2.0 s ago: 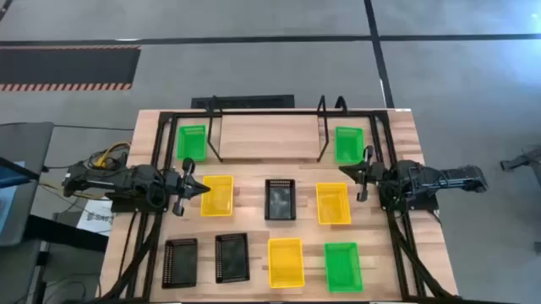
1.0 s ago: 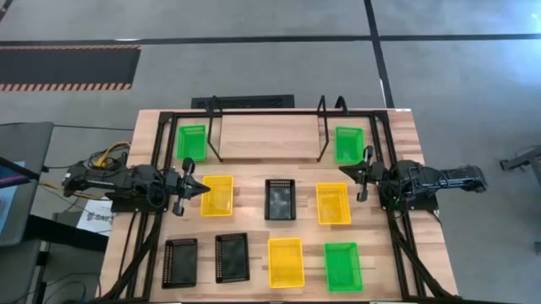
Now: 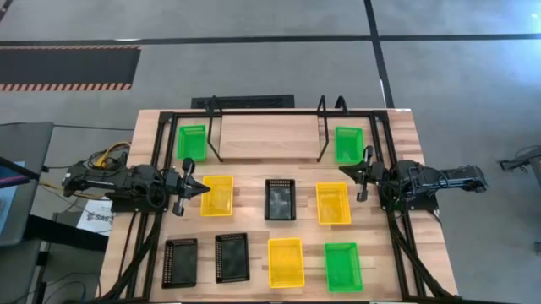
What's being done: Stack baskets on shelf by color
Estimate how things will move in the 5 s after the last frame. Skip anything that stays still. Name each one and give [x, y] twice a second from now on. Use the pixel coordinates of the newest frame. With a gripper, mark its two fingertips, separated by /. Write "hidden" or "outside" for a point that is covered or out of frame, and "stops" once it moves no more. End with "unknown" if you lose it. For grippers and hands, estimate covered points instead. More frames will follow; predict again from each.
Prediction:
robot's left gripper: [210, 190]/[210, 190] [210, 190]/[210, 190] [210, 190]/[210, 190] [210, 190]/[210, 190] [211, 180]/[211, 180] [207, 166]/[207, 166] [195, 143]/[195, 143] [196, 148]/[199, 150] [198, 148]/[202, 151] stops
robot's right gripper: [339, 169]/[339, 167] [339, 169]/[339, 167] [339, 169]/[339, 167] [339, 169]/[339, 167] [344, 159]/[344, 157] [355, 148]/[355, 147] [367, 139]/[367, 138] [363, 131]/[364, 128] [364, 133]/[370, 132] [368, 143]/[376, 142] [359, 144]/[367, 144]

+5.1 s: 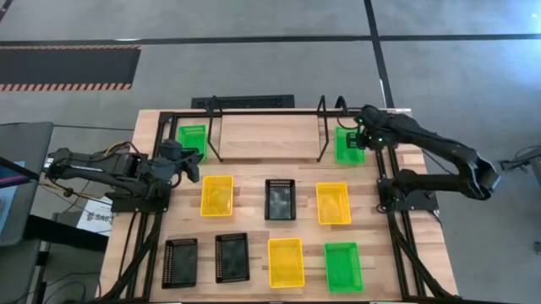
green plastic basket: [349, 144] [349, 144] [348, 144] [351, 151] [360, 131] [340, 111] [295, 110] [276, 112] [278, 126] [296, 107] [340, 87]
robot's right gripper: [359, 145]/[366, 145] [356, 147]/[363, 147] [356, 149]/[361, 148] [364, 153]/[364, 153] [373, 127]/[373, 127] [345, 108]/[345, 108] [296, 109]/[296, 109] [293, 112]/[293, 112] [292, 122]/[292, 122] [314, 106]/[314, 106] [362, 89]/[362, 89]

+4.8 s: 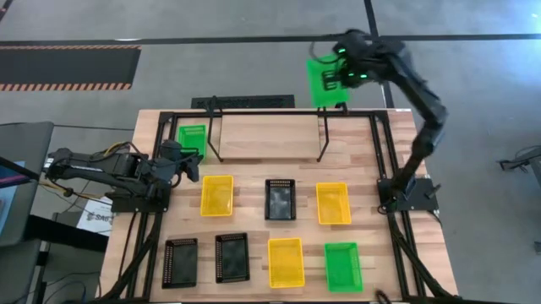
green plastic basket: [328, 80] [363, 101] [323, 113] [290, 122] [269, 138] [280, 133] [284, 134] [288, 134] [291, 134] [288, 134] [280, 134]
robot's right gripper: [344, 82]/[344, 82] [363, 107]/[364, 107] [308, 122]/[308, 122] [299, 125]/[299, 125] [280, 137]/[280, 137] [291, 135]/[291, 135] [302, 133]/[302, 133] [305, 134]/[305, 134] [302, 135]/[305, 135] [294, 132]/[300, 131] [283, 128]/[289, 127]

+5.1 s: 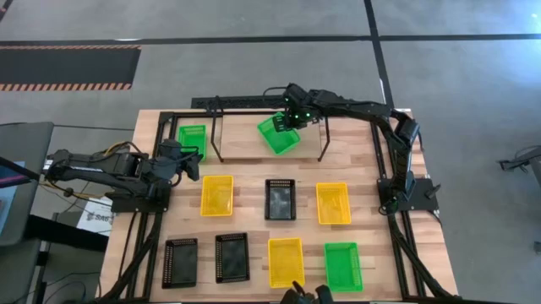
green plastic basket: [278, 133] [280, 133] [280, 133] [280, 133] [280, 133] [285, 129] [289, 128] [291, 130] [293, 133] stops
robot's right gripper: [283, 128]/[289, 126] [275, 111]/[279, 110] [277, 131]/[277, 131] [282, 122]/[282, 122] [279, 123]/[279, 123] [285, 120]/[285, 120] [296, 128]/[296, 128] [302, 139]/[302, 139] [299, 146]/[299, 146] [305, 139]/[305, 139] [308, 144]/[308, 144]

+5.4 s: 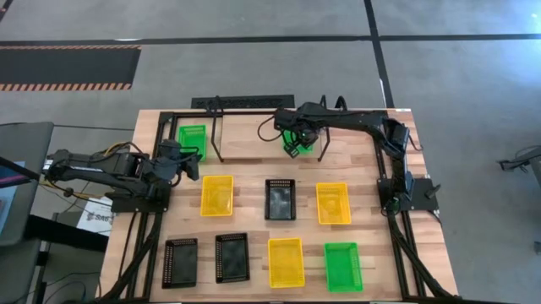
yellow plastic basket: [333, 203] [333, 203] [333, 203] [333, 203] [333, 203] [333, 203] [333, 204] [331, 204] [330, 205] [312, 190] [280, 162]
robot's right gripper: [307, 143]/[307, 143] [302, 135]/[302, 135] [308, 164]/[308, 164] [329, 204]/[333, 203] [346, 204]/[359, 201] [346, 203]/[356, 202] [342, 199]/[351, 197] [338, 194]/[347, 192] [342, 196]/[343, 196] [324, 181]/[324, 181] [275, 130]/[275, 130]

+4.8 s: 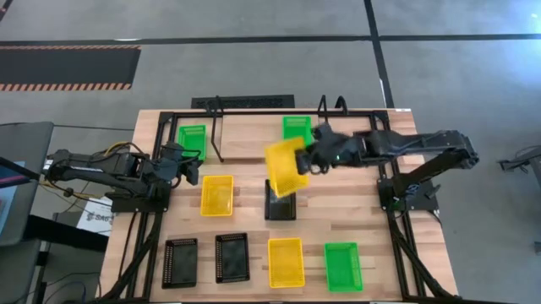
yellow plastic basket: [287, 166] [271, 155] [255, 144] [262, 139] [266, 138] [266, 138] [265, 140] [265, 139] [265, 137] [264, 138] [261, 139]
robot's right gripper: [292, 149]/[292, 149] [262, 121]/[262, 121] [259, 131]/[259, 131] [271, 131]/[271, 131] [277, 130]/[277, 130] [275, 128]/[275, 128] [273, 131]/[274, 131] [273, 131]/[275, 130] [273, 127]/[275, 127] stops

